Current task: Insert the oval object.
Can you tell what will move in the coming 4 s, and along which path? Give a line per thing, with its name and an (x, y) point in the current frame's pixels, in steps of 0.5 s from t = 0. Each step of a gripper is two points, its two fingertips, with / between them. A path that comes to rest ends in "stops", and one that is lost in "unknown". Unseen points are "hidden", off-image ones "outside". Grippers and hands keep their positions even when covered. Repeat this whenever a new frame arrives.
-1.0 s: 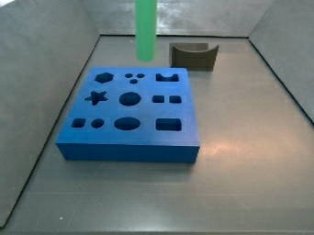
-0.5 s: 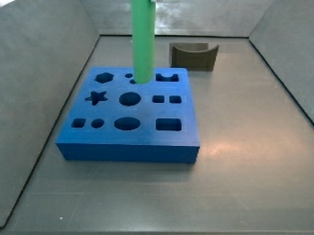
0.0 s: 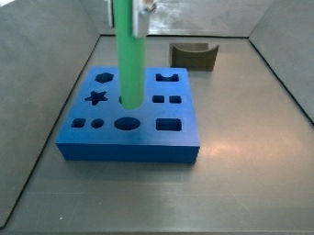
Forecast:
green oval peg: (131, 53) (130, 57) (130, 68) (128, 78) (122, 82) (128, 81) (124, 81) (122, 83) (123, 91)
gripper: (140, 34)/(118, 25) (134, 44)/(121, 32) (128, 60)/(126, 46) (119, 71)/(126, 56) (110, 74)/(121, 59) (119, 72)/(130, 58) (108, 73)/(120, 58) (107, 73)/(119, 58) (109, 84)/(121, 69)

